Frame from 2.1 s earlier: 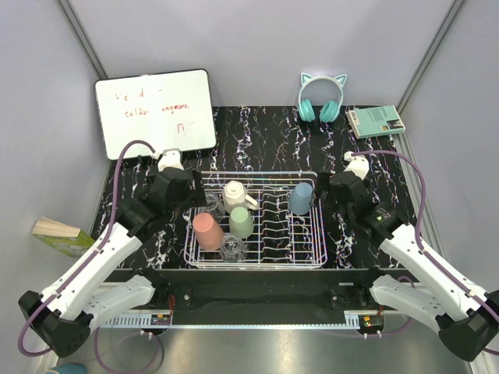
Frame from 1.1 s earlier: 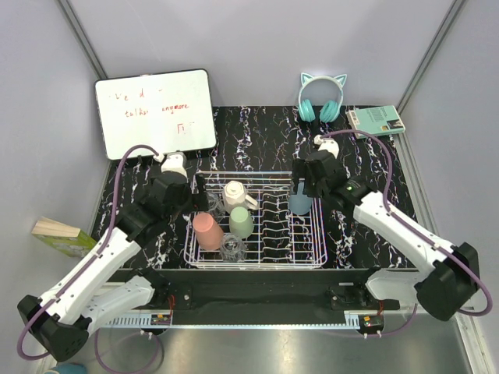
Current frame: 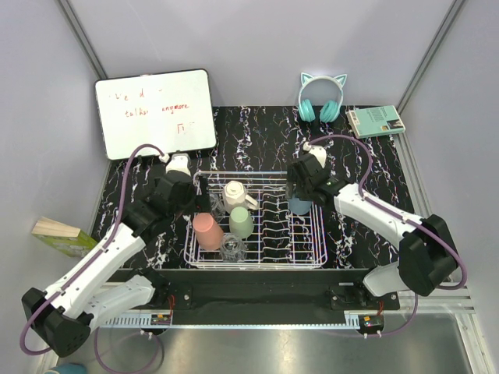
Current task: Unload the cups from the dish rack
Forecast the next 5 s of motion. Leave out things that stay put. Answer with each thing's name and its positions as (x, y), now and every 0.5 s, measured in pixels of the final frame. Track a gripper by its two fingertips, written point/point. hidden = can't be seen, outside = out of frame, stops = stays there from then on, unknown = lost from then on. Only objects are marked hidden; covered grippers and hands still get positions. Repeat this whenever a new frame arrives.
blue cup: (301, 199) (301, 199) (301, 198) (295, 181) (269, 174) (256, 170) (250, 167) (247, 168) (245, 168) (232, 166) hidden
robot's left gripper: (181, 199)/(209, 198) (181, 200)/(209, 198) (181, 200)/(209, 198) (181, 197)/(209, 195) (196, 180)/(219, 178) (232, 170)/(244, 173) (243, 169)/(248, 172) (252, 173)/(253, 173) (252, 173)/(253, 173) (230, 159)/(231, 160) (204, 155)/(206, 155)
robot's right gripper: (290, 191)/(313, 193) (293, 190)/(312, 192) (294, 191)/(313, 193) (291, 170)/(311, 172) (272, 163)/(286, 167) (260, 159)/(266, 164) (255, 156)/(258, 161) (252, 158)/(253, 162) (256, 164)/(261, 167) (282, 157)/(299, 162) (310, 172)/(336, 182)

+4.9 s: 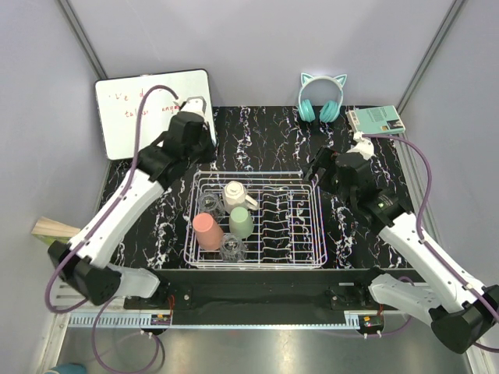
blue cup: hidden (165, 155) (168, 178) (166, 187) (162, 187) (162, 184) (162, 183) (162, 183) hidden hidden hidden
robot's left gripper: (211, 149)/(213, 148) (174, 155)/(176, 154) (179, 179)/(181, 179) (177, 187)/(179, 186) (173, 186)/(175, 185) (172, 184)/(175, 183) (161, 174)/(174, 168) (169, 161)/(197, 153) (170, 182)/(199, 176) (168, 190)/(197, 185) (170, 192)/(199, 187)
robot's right gripper: (305, 167)/(330, 177) (312, 177)/(339, 187) (312, 179)/(338, 189) (309, 183)/(335, 192) (306, 185)/(332, 193) (305, 186)/(332, 194) (305, 186)/(331, 194) (294, 186)/(319, 192) (256, 203)/(281, 199) (234, 211)/(260, 203) (230, 219)/(255, 209)

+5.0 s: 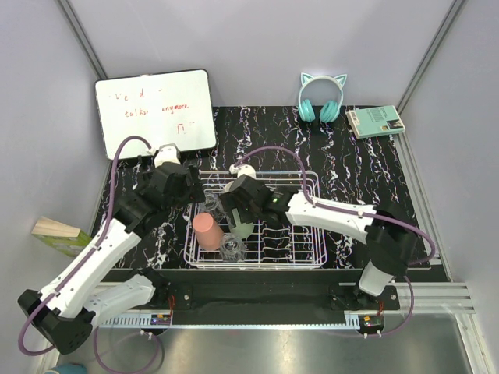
green cup: (241, 222) (241, 221) (241, 215) (261, 186) (260, 175) (252, 173) (247, 174) (246, 174) (226, 172) hidden (159, 155)
robot's left gripper: (171, 193)/(200, 188) (171, 193)/(200, 188) (172, 193)/(201, 188) (185, 182)/(212, 176) (221, 174)/(238, 175) (236, 172)/(245, 175) (247, 176)/(249, 178) (251, 178)/(251, 178) (227, 175)/(228, 175) (173, 139)/(175, 139) (165, 156)/(167, 156)
robot's right gripper: (229, 220)/(254, 210) (231, 219)/(249, 212) (233, 215)/(251, 208) (255, 175)/(275, 171) (268, 169)/(277, 173) (258, 166)/(261, 169) (252, 167)/(253, 170) (254, 167)/(254, 171) (266, 173)/(274, 174) (277, 177)/(294, 180) (282, 179)/(299, 182)

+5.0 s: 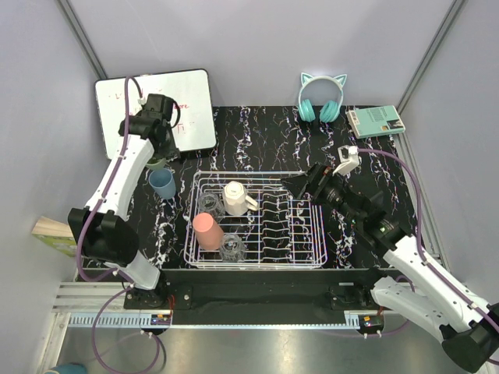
green cup: (159, 155) (159, 164) (161, 175) (160, 174) (160, 174) hidden (160, 174) stops
pink cup: (207, 231) (207, 231) (207, 231) (207, 231) (207, 231) (207, 231) (207, 231) (208, 231) (210, 231) (212, 229) (230, 195)
robot's left gripper: (165, 156)/(167, 156) (168, 168)/(170, 167) (171, 177)/(172, 176) (163, 173)/(174, 169) (154, 158)/(177, 149) (178, 182)/(205, 179) (189, 209)/(218, 209) (192, 221)/(221, 221) (199, 222)/(219, 223) (199, 220)/(219, 221) (210, 180)/(231, 182)
robot's right gripper: (282, 179)/(299, 182) (280, 182)/(298, 185) (279, 183)/(298, 186) (279, 184)/(298, 188) (278, 185)/(297, 189) (279, 190)/(298, 193) (279, 192)/(298, 195) (280, 195)/(299, 199) stops

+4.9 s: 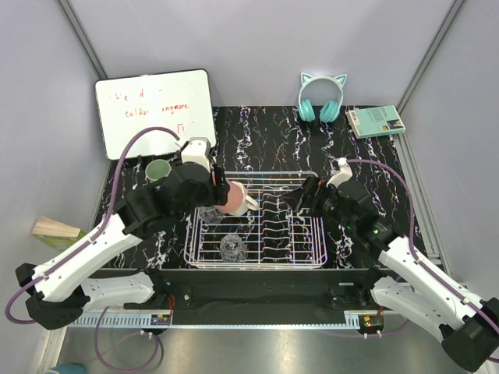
pink cup: (225, 196) (254, 191) (265, 183) (274, 186) (285, 192) (316, 175) (345, 158) (358, 161) (364, 170) stops
robot's left gripper: (207, 185)/(228, 186) (235, 181)/(251, 185) (252, 177)/(262, 181) (258, 181)/(265, 183) (254, 183)/(268, 188) (220, 175)/(242, 173) (206, 187)/(230, 180) (205, 195)/(229, 187) (207, 200)/(232, 194) stops
robot's right gripper: (283, 196)/(302, 199) (286, 194)/(303, 196) (283, 192)/(295, 192) (278, 188)/(281, 188) (284, 190)/(284, 190) (310, 181)/(310, 181) (341, 148)/(342, 148) (357, 152)/(357, 153) (356, 165)/(356, 165) (353, 163)/(361, 169) (351, 144)/(366, 156)

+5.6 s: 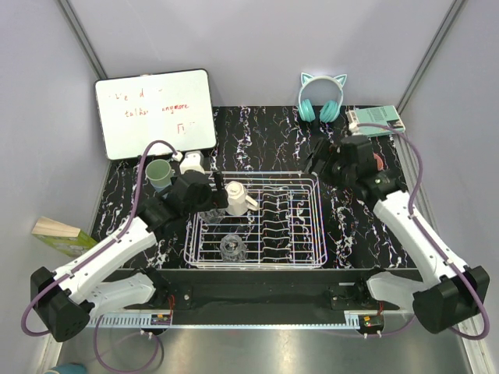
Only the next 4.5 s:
clear glass: (211, 207) (211, 207) (211, 207) (213, 207) (214, 207) (217, 194) (234, 183) (252, 189) (261, 187) (263, 190)
robot's left gripper: (199, 196)/(226, 193) (198, 202)/(225, 200) (196, 199)/(223, 195) (201, 201)/(223, 198) (203, 202)/(221, 199) (203, 188)/(222, 185) (220, 177)/(236, 177) (241, 183)/(250, 185) (250, 179)/(256, 181) (253, 183)/(259, 184)
robot's right gripper: (301, 166)/(323, 177) (288, 191)/(307, 197) (287, 196)/(306, 201) (287, 198)/(306, 203) (287, 199)/(306, 204) (287, 199)/(306, 204) (283, 195)/(299, 199) (277, 187)/(284, 188) (271, 185)/(274, 186) (260, 190)/(261, 190)

